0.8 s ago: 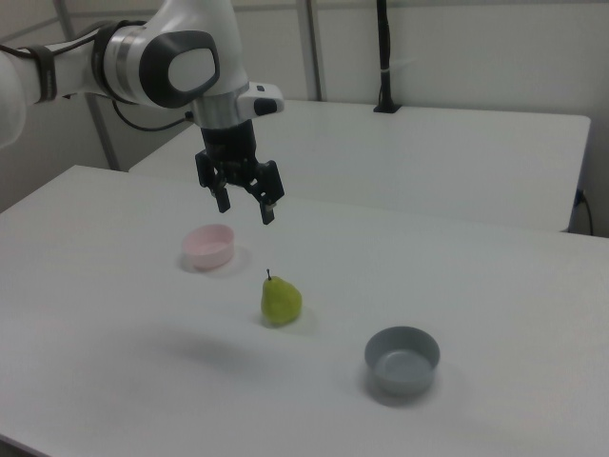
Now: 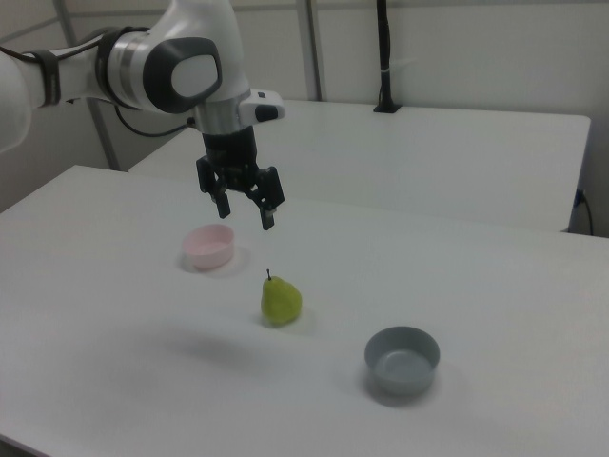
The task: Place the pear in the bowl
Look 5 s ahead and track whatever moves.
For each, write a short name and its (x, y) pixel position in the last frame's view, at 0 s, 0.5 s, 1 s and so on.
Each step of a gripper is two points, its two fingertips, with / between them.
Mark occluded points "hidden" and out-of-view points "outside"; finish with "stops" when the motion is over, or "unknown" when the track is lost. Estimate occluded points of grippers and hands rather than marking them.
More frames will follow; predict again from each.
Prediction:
green pear: (281, 300) (281, 300) (281, 300) (285, 302) (271, 281) (249, 252) (232, 233) (219, 229) (212, 229) (213, 233) (213, 236)
gripper: (268, 227)/(228, 216) (295, 263)/(255, 254) (301, 288)/(263, 282) (307, 298)/(269, 296) (305, 299)/(275, 298) (290, 259)/(260, 256) (235, 223)/(212, 217) (230, 223)/(209, 216) (221, 234)/(200, 227) (222, 234)/(195, 225) (232, 206)/(204, 196)

